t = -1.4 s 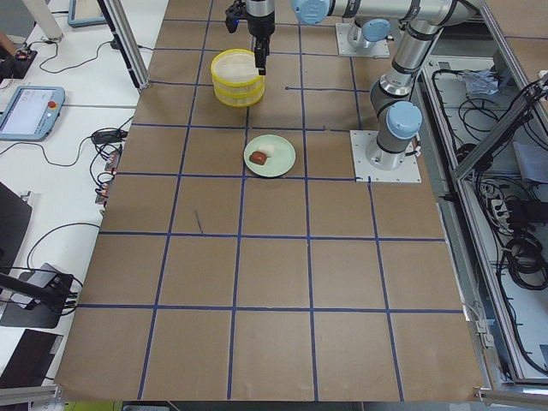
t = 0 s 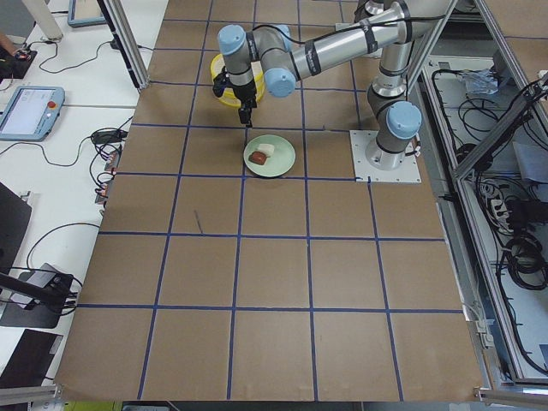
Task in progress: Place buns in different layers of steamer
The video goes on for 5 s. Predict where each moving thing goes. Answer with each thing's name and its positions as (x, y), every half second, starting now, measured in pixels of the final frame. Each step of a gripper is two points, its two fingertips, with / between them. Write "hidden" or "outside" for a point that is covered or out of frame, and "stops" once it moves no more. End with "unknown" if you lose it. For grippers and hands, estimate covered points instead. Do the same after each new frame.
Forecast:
white bun: (266, 150) (266, 150) (266, 150) (266, 150) (265, 147) (261, 140) (244, 114) (235, 98) (229, 86) stops
yellow steamer layer: (238, 71) (238, 71) (238, 71) (238, 71) (241, 63) (245, 49) (246, 12) (248, 1) (249, 2) (247, 4) (243, 17)
robot's left gripper: (250, 129)/(255, 111) (256, 155)/(259, 138) (265, 157)/(267, 140) (272, 156)/(273, 139) (274, 155)/(274, 140) (270, 147)/(270, 144) (253, 124)/(253, 122) (244, 81)/(244, 80) (237, 78)/(237, 73) (235, 83)/(235, 66) (236, 117)/(239, 99)
robot's right gripper: outside (240, 21)/(242, 10) (234, 49)/(236, 38) (237, 58)/(238, 48) (241, 56)/(242, 53) (246, 36)/(246, 35) outside outside outside outside (247, 4)/(247, 3)

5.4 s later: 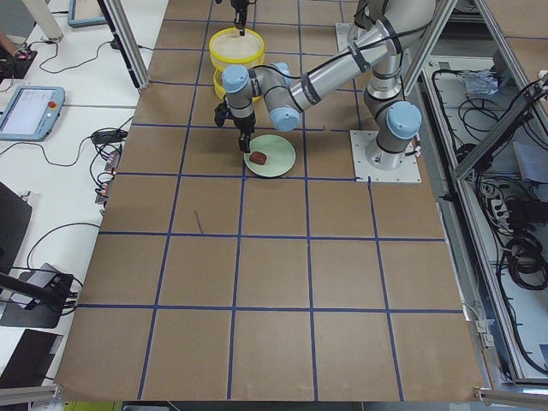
brown bun: (258, 158) (258, 158) (256, 158) (245, 141) (234, 118) (231, 94) (229, 77) (228, 74) (228, 70) stops
yellow steamer layer: (236, 51) (237, 60) (238, 66) stops
robot's left gripper: (248, 152)/(252, 134) (253, 160)/(257, 143) (256, 163)/(258, 152) (244, 147)/(245, 144) (232, 116)/(232, 114) (226, 97)/(227, 95) (230, 69)/(230, 68) (233, 56)/(233, 55) (231, 64)/(231, 54) (231, 67)/(233, 51) (228, 77)/(233, 63)
robot's right gripper: (243, 37)/(244, 36) (244, 49)/(244, 48) (244, 52)/(245, 51) (243, 53)/(244, 52) (244, 55)/(245, 54) (245, 56)/(246, 54) (241, 37)/(244, 27) outside outside stops

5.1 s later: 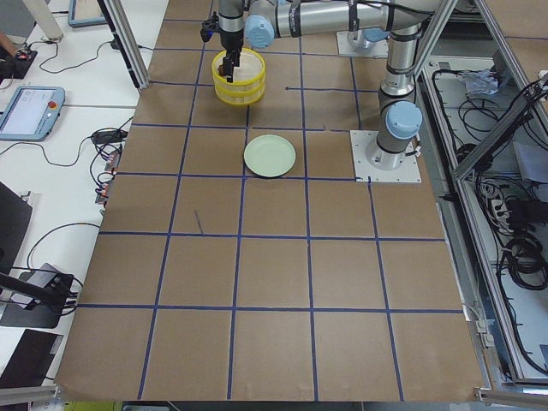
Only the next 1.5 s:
robot's left gripper: (230, 83)/(236, 68) (252, 85)/(256, 68) (260, 74)/(264, 56) (261, 70)/(266, 52)

